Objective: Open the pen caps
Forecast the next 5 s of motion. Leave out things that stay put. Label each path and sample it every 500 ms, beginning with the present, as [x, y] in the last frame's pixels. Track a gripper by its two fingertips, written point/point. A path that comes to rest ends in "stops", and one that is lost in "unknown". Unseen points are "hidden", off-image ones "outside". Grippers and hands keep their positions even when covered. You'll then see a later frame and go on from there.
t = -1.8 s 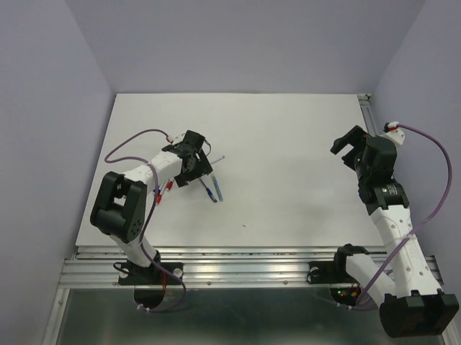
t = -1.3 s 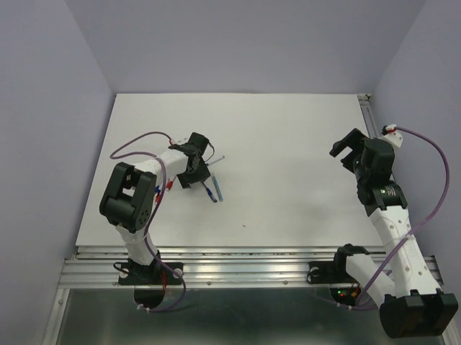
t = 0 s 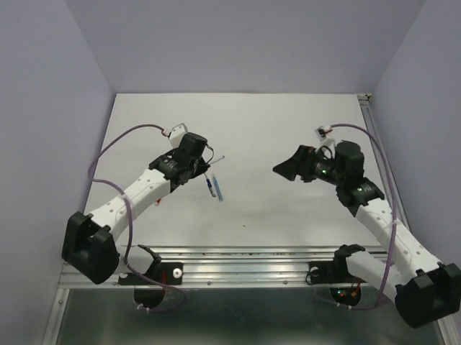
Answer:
dark blue ballpoint pen: [207, 180] [219, 173] [222, 170] [220, 165] [200, 136] [178, 131] [159, 128] [159, 136] [160, 141] hidden hidden
slim dark blue pen cap: [212, 191] [224, 184] [228, 182] [227, 182] [226, 217] hidden hidden hidden hidden [279, 181] [279, 181]
robot's left gripper: [201, 166]/[203, 166] [217, 162]/[219, 161] [217, 160]/[218, 159] [217, 155]/[218, 154] [187, 121]/[189, 120] [165, 112]/[167, 111] [159, 119]/[161, 119] [161, 130]/[162, 130] [160, 134]/[165, 135] [156, 129]/[174, 131] [162, 128]/[182, 124]
robot's right gripper: [273, 168]/[287, 167] [222, 193]/[236, 184] [220, 192]/[227, 187] [223, 185]/[224, 184] [223, 223]/[223, 222] [254, 189]/[255, 189] [286, 172]/[288, 173] [284, 181]/[286, 181] [281, 181]/[286, 182] [276, 174]/[294, 176] [276, 168]/[298, 171]

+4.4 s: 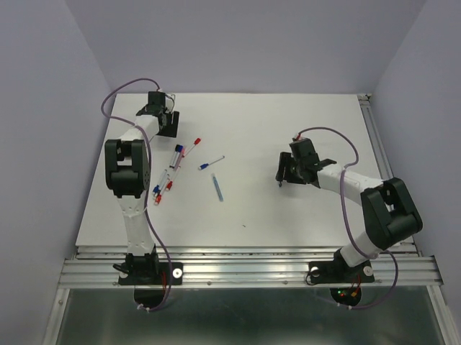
light blue pen: [218, 188] [218, 188] [218, 188] [218, 188] [219, 189] [234, 188] [249, 186] [253, 190] [254, 191] [254, 188] [256, 184]
translucent light blue pen cap: [214, 178] [214, 178] [214, 178] hidden hidden hidden [254, 172] [258, 176] hidden hidden hidden
robot's left gripper: [156, 133]/[172, 135] [155, 119]/[175, 116] [195, 165]/[215, 161] [210, 182]/[225, 180] [219, 182]/[220, 181] [241, 177]/[242, 177] [253, 180]/[254, 181] [256, 182]/[257, 183] [258, 183]/[259, 184] stops
robot's right gripper: [277, 177]/[292, 179] [275, 167]/[297, 170] [278, 173]/[300, 176] [281, 174]/[303, 177] [281, 173]/[303, 176] [272, 178]/[290, 176] [261, 183]/[269, 175] [260, 176]/[266, 169] [254, 176]/[257, 174] [254, 172]/[255, 172] [255, 171]/[256, 171]

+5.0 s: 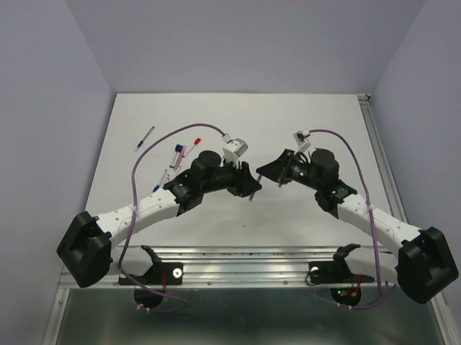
light blue pen: [256, 184] [254, 185] [243, 198] [223, 186] [191, 144] [175, 140] [157, 135] [153, 136] [152, 138] stops
translucent light blue pen cap: hidden hidden hidden [291, 140] [291, 170] hidden [285, 180] stops
robot's left gripper: [255, 182]/[262, 186] [259, 185]/[259, 185] [250, 204]/[251, 205] [231, 184]/[233, 185] [190, 142]/[192, 141] [174, 141]/[177, 141] [155, 136]/[157, 136] [153, 133]/[155, 133] [151, 136]/[158, 137] [156, 121]/[178, 121] [208, 140]/[227, 147]
robot's right gripper: [255, 170]/[257, 170] [254, 170]/[255, 170] [277, 125]/[279, 126] [292, 140]/[294, 141] [287, 171]/[289, 172] [280, 177]/[286, 178] [279, 169]/[294, 172] [280, 169]/[298, 172] [280, 170]/[298, 173] [279, 164]/[300, 167] [283, 164]/[305, 168]

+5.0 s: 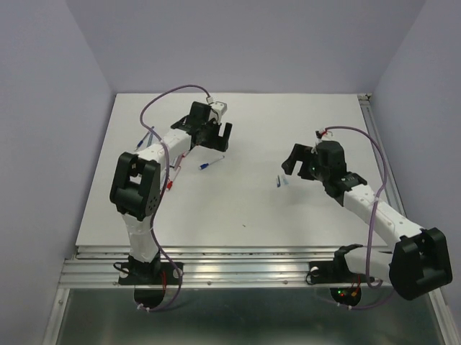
thin white marker with blue tip: [213, 162] [213, 162] [214, 160] [225, 168] [237, 169] [242, 169] [242, 169] hidden hidden hidden hidden
blue marker cap: [203, 167] [203, 167] [210, 170] [225, 179] hidden hidden hidden hidden hidden hidden hidden
robot's left gripper: [208, 140]/[227, 147] [211, 158]/[226, 163] [216, 158]/[216, 158] [226, 165]/[226, 165] [241, 164]/[241, 164] [242, 164]/[242, 164] [240, 164]/[240, 164] [201, 115]/[201, 115] [186, 124]/[186, 124] [179, 148]/[179, 148] [176, 149]/[176, 149]
robot's right gripper: [283, 164]/[305, 168] [287, 168]/[309, 172] [286, 169]/[307, 173] [258, 178]/[273, 179] [238, 185]/[252, 186] [237, 183]/[243, 184] [237, 183]/[239, 183] [230, 212]/[231, 211] [257, 190]/[260, 189] [271, 184]/[275, 183] [270, 186]/[276, 185]

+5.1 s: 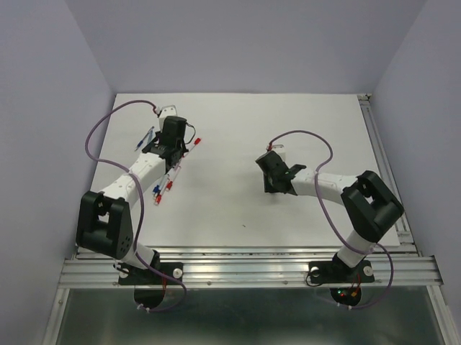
thin white marker with red tip: [191, 149] [191, 149] [191, 149] [191, 149] [191, 149] [191, 149] [191, 149] [192, 149] [201, 153] [215, 161] [229, 170]
robot's left gripper: [175, 147]/[175, 147] [164, 132]/[164, 132] [158, 140]/[158, 140] [149, 144]/[158, 146] [160, 122]/[182, 124] [189, 135]/[207, 140] [190, 140]/[204, 144] [197, 141]/[203, 143] [200, 143]/[203, 143] [216, 144]/[220, 143] [224, 159]/[227, 157]
robot's right gripper: [270, 186]/[277, 185] [264, 166]/[289, 166] [263, 175]/[287, 174] [263, 175]/[287, 173] [262, 174]/[286, 172] [262, 175]/[285, 173] [262, 175]/[285, 173] [261, 177]/[285, 175] [260, 178]/[283, 175] [240, 180]/[258, 177] [226, 180]/[240, 180]

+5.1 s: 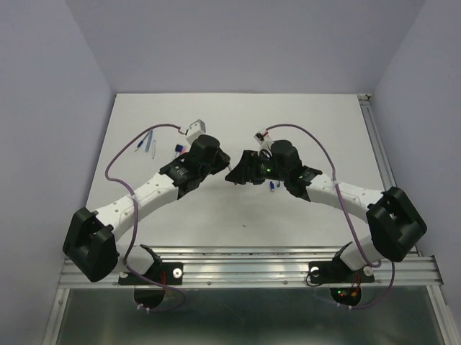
thin white marker with red tip: [231, 172] [233, 172] [236, 186] [251, 197] [266, 185] [272, 177] [278, 170] [279, 172] [275, 176] [269, 174] [264, 173]
red marker cap: hidden hidden hidden hidden [187, 152] [221, 165] [256, 181] [262, 183] [265, 183] hidden hidden
robot's left gripper: [225, 159]/[228, 157] [225, 156]/[228, 155] [190, 131]/[192, 129] [167, 132]/[170, 131] [168, 151]/[171, 150] [232, 169]/[235, 169] [257, 176]/[260, 176] [254, 180]/[263, 180] [256, 160]/[268, 161] [261, 164]/[270, 165] [262, 162]/[262, 162]
robot's right gripper: [225, 179]/[236, 178] [225, 178]/[226, 178] [229, 217]/[230, 216] [250, 206]/[251, 205] [266, 192]/[268, 192] [270, 180]/[272, 180] [276, 176]/[278, 176] [278, 177]/[280, 177] [268, 184]/[269, 184] [259, 180]/[260, 180] [250, 180]/[265, 173]

